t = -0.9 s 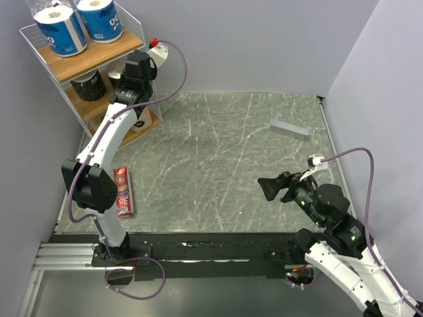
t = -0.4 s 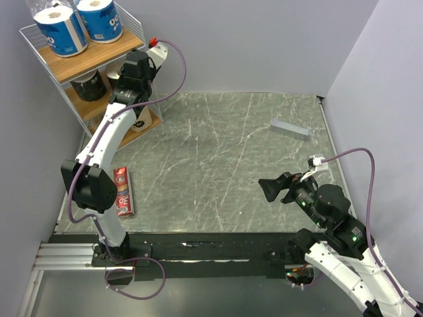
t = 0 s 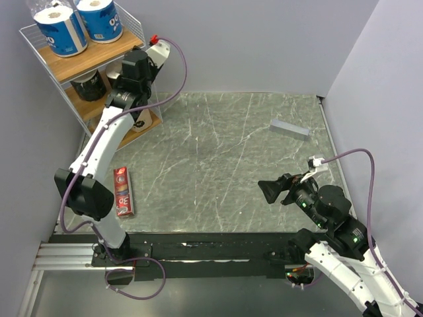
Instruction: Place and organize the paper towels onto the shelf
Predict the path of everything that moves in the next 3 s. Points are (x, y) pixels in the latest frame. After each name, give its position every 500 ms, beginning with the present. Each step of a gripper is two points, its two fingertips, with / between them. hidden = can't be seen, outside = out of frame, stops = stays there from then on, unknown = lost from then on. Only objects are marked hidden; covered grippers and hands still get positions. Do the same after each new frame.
robot's left gripper: (130, 63)/(143, 70) (133, 85)/(141, 89) (129, 82)/(136, 86) (125, 78)/(133, 82) (165, 78)/(180, 87) (153, 115)/(176, 129) (162, 142)/(181, 154)
robot's right gripper: (258, 180)/(278, 176) (259, 181)/(277, 177) (261, 179)/(280, 175) (260, 176)/(279, 173) (257, 175)/(278, 172) (262, 171)/(284, 173) (258, 169)/(280, 172)

